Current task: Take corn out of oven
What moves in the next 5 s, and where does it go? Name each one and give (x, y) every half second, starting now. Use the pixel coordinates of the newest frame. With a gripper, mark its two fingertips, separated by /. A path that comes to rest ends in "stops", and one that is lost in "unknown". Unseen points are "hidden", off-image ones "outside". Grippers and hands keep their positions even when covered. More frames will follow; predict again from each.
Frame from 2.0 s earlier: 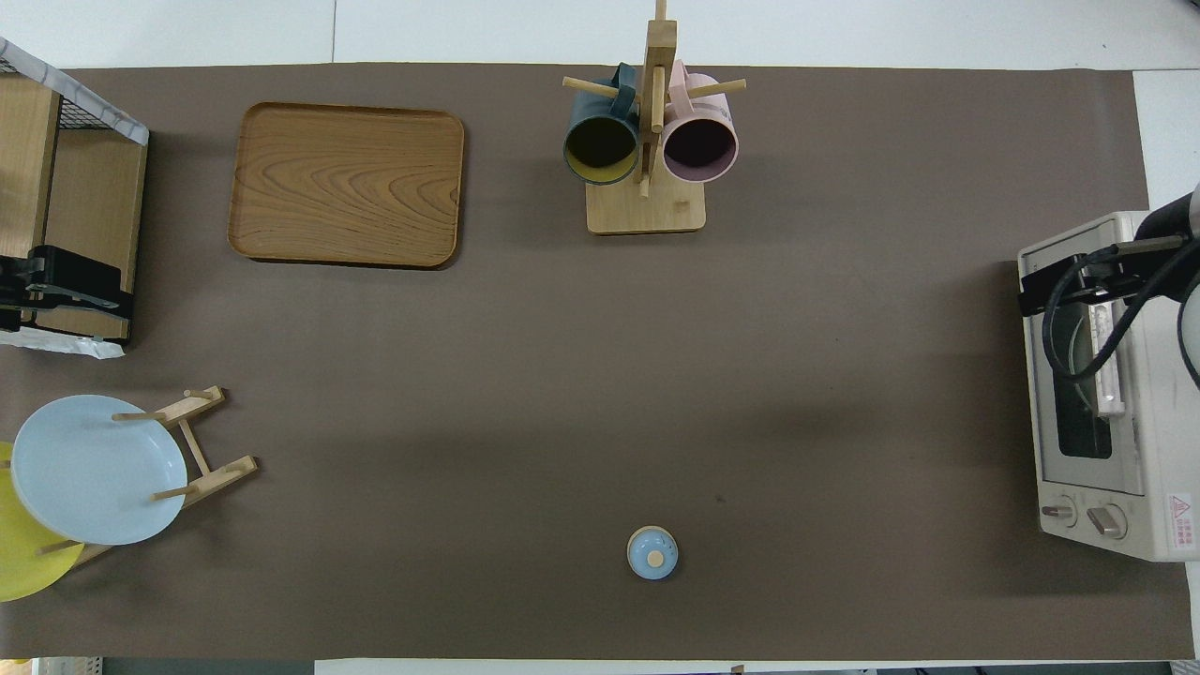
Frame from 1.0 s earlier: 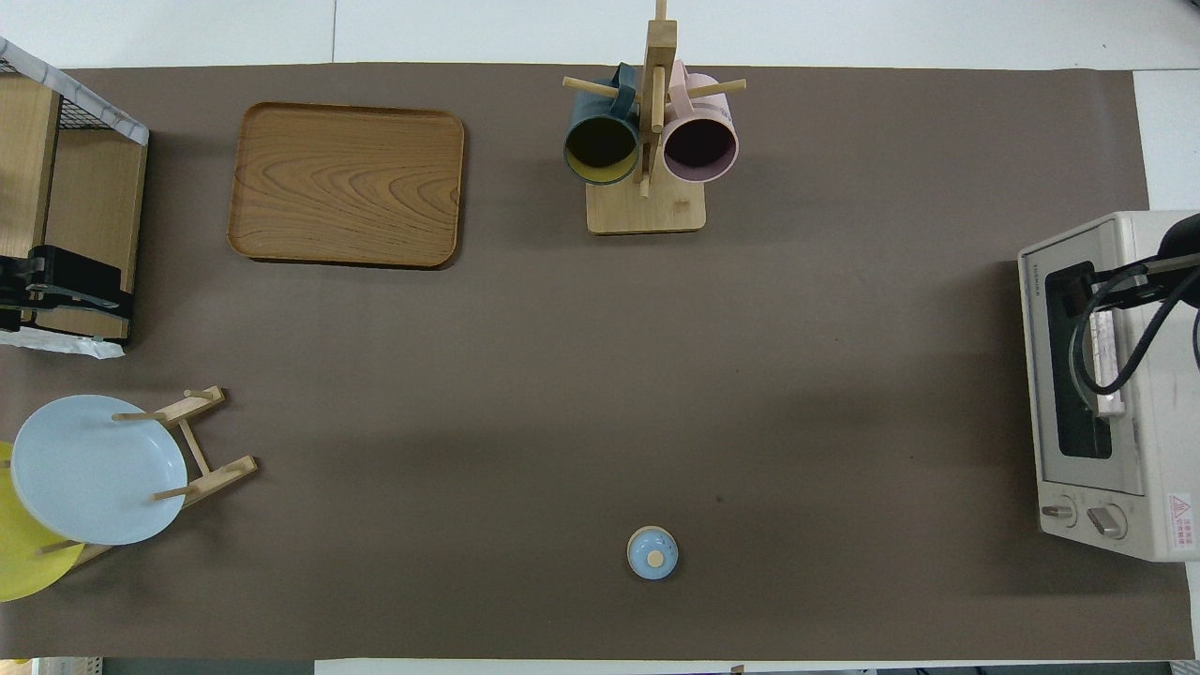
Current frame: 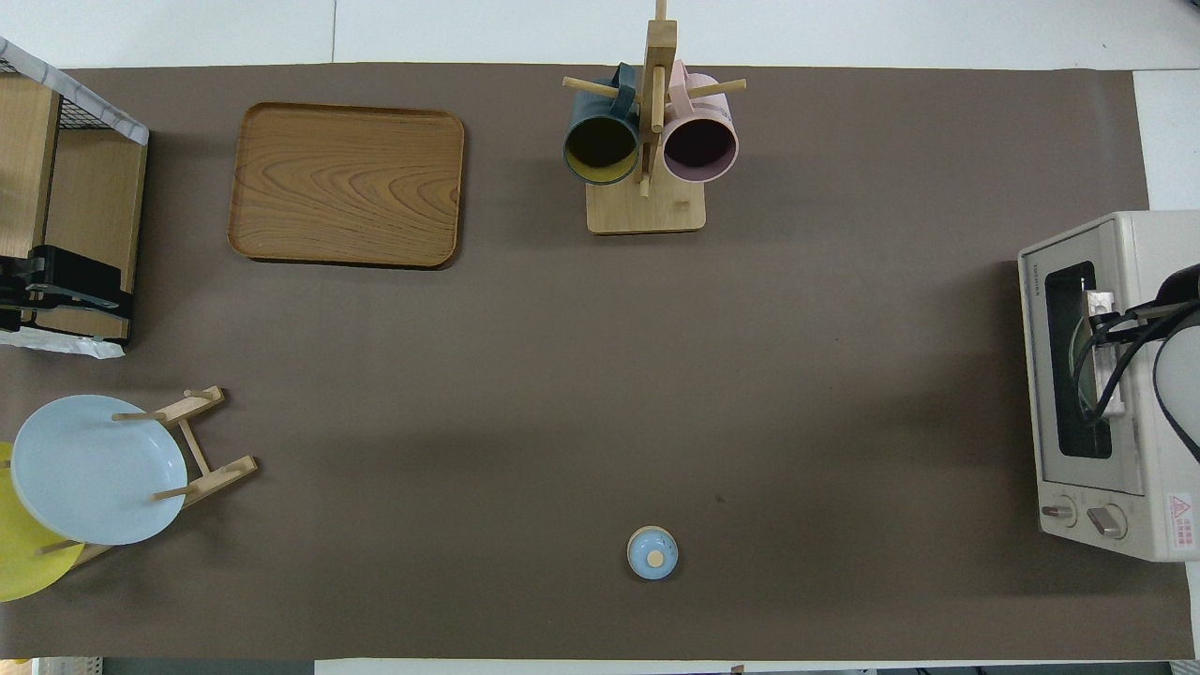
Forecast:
oven door with glass window: (1082, 356) (1081, 356) (1067, 356) (1040, 358) (1007, 362) (983, 366) (973, 367) stops
yellow corn cob: hidden hidden hidden hidden hidden hidden (1086, 373) (1086, 373) (1086, 373) hidden (1064, 352)
robot's right gripper: (1104, 336)/(1103, 336) (1095, 341)/(1094, 341) (1070, 341)/(1069, 341) (1009, 343)/(1008, 343) (960, 344)/(959, 344) (913, 338)/(912, 338) (895, 336)/(894, 337) (856, 331)/(855, 331) (908, 348)/(899, 348) (1030, 370)/(970, 370) (1017, 372)/(967, 375)

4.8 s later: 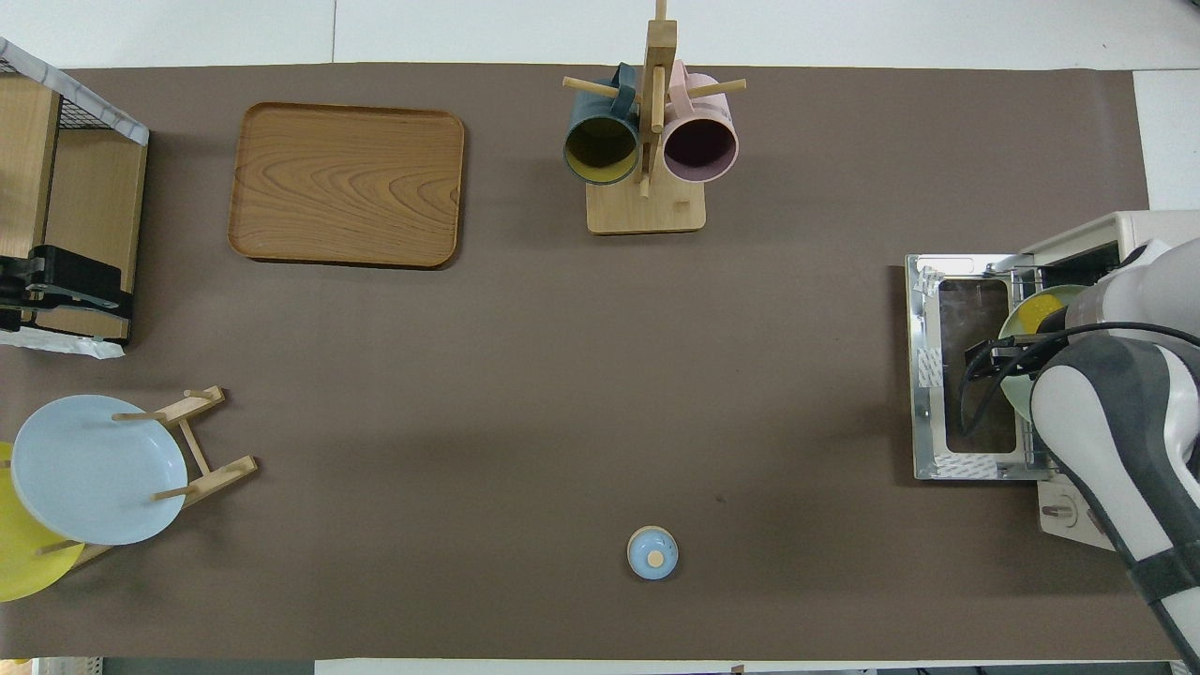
light green plate: (1067, 358) (1065, 358) (1063, 358) (1037, 344) (1018, 334) hidden (707, 390) (670, 403) (654, 408) stops
yellow corn cob: (1065, 352) (1063, 352) (1063, 352) (1040, 338) (1024, 328) hidden (731, 381) (691, 397) hidden hidden (658, 403)
robot's left gripper: (118, 303)/(12, 316) (118, 303)/(12, 316) (118, 303)/(12, 316) (118, 303)/(12, 316) (118, 303)/(12, 316) (118, 304)/(12, 316) (118, 304)/(12, 316) (118, 304)/(12, 316) (118, 304)/(12, 316) (127, 310)/(21, 323) (303, 312)/(209, 337)
robot's right gripper: (1025, 371)/(969, 373) (1011, 376)/(966, 380) (1003, 379)/(981, 382) (1002, 379)/(999, 379) (920, 357)/(918, 358) (786, 381)/(784, 381) (670, 404)/(668, 405) (600, 428)/(598, 428) (591, 407)/(562, 409) (688, 363)/(688, 363) (841, 356)/(840, 356)

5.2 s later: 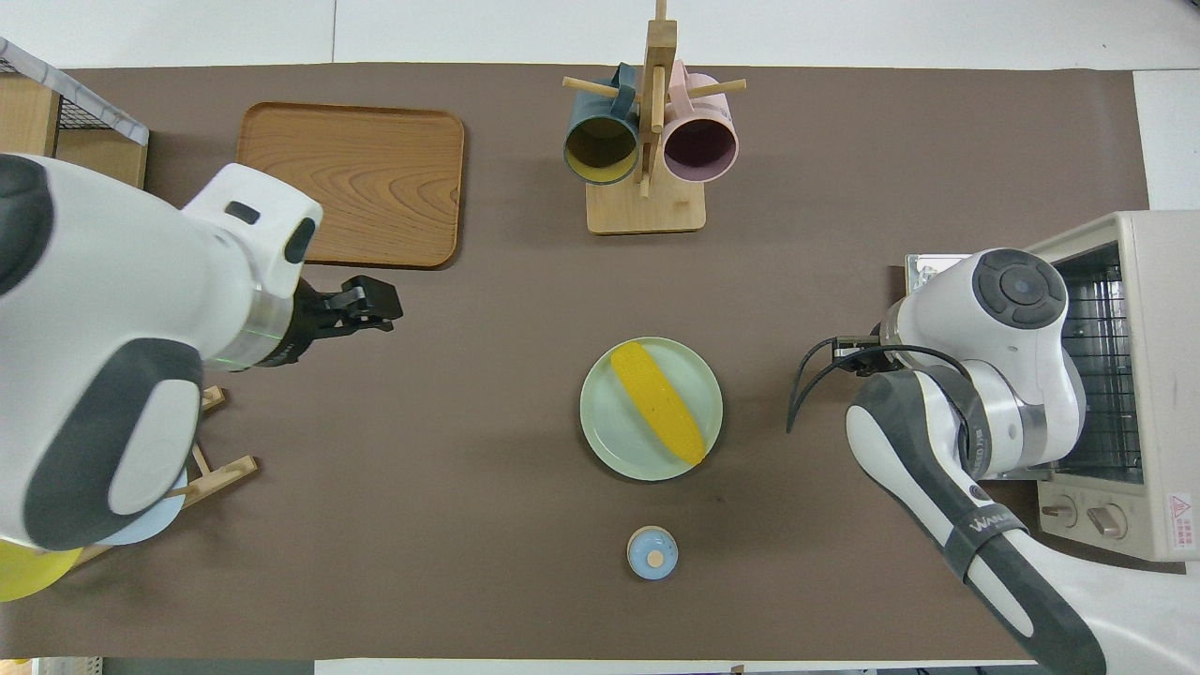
oven door with glass window: (973, 367) (973, 367) (986, 365) (1040, 358) (1079, 356) stops
yellow corn cob: (658, 403) (658, 403) (658, 403) (660, 404) (660, 400) (586, 358) (385, 264) (321, 226) (345, 202) (360, 191) (360, 191)
robot's left gripper: (378, 316)/(290, 346) (571, 315)/(508, 357) (650, 326)/(594, 367) (661, 344)/(612, 382) (660, 361)/(630, 385) (589, 310)/(557, 334) (370, 209)/(331, 222) (336, 174)/(299, 177) (374, 162)/(339, 163) (377, 153)/(328, 154) (246, 165)/(165, 173)
robot's right gripper: (861, 369)/(861, 369) (898, 375)/(897, 375) (927, 370)/(926, 370) (1034, 363)/(1033, 363) (1103, 362)/(1102, 362) (1085, 336)/(1051, 341) (1015, 324)/(927, 336) (1043, 326)/(951, 337) (1057, 328)/(963, 338) (1057, 329)/(964, 337) (1072, 326)/(978, 333)

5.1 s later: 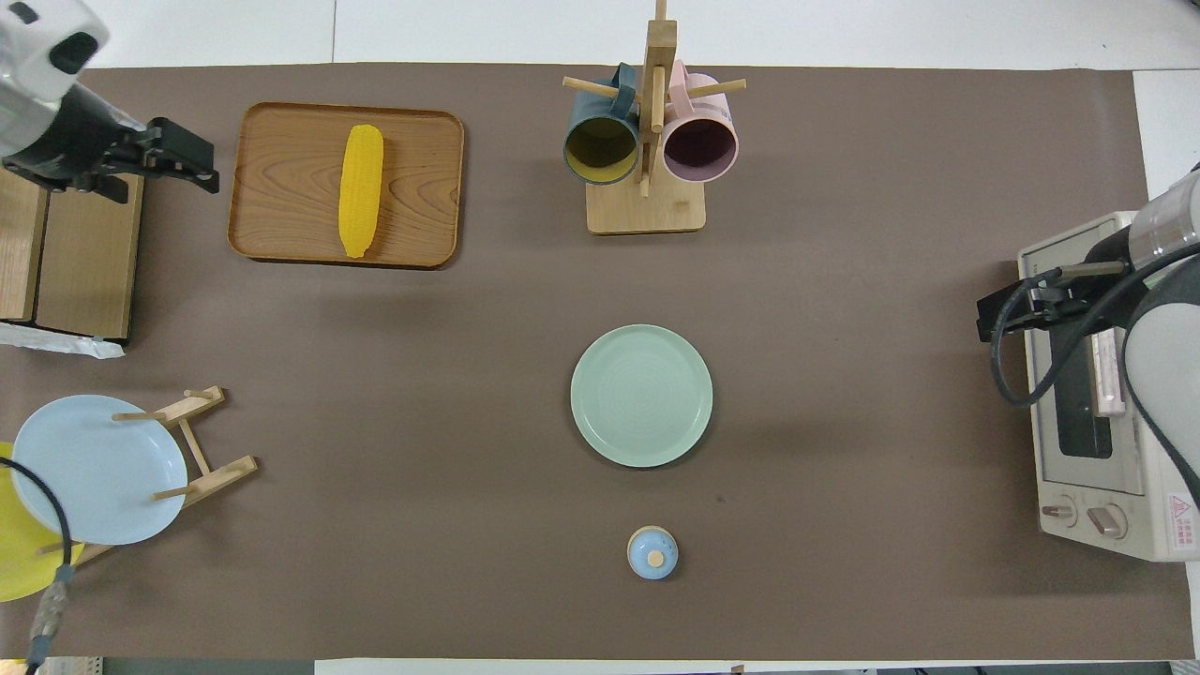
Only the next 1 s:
robot's left gripper: (210, 179)/(124, 189) (107, 308)/(7, 322) (123, 313)/(26, 326)
robot's right gripper: (1080, 325)/(986, 331) (1099, 320)/(1003, 324) (1149, 308)/(1048, 310)

